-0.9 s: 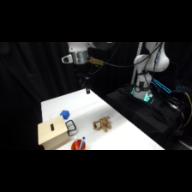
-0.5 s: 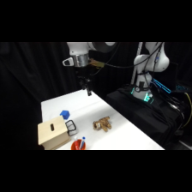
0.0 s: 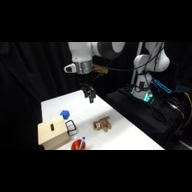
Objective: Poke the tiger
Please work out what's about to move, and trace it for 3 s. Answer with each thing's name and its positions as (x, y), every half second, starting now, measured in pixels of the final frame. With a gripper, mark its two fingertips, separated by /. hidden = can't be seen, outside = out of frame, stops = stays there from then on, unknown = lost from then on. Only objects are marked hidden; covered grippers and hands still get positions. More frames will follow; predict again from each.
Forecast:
black robot gripper: (92, 102)/(86, 97) (94, 109)/(91, 107) (96, 117)/(96, 116) (102, 124)/(101, 123) (103, 127)/(102, 126) (101, 117)/(101, 116) (100, 111)/(100, 111)

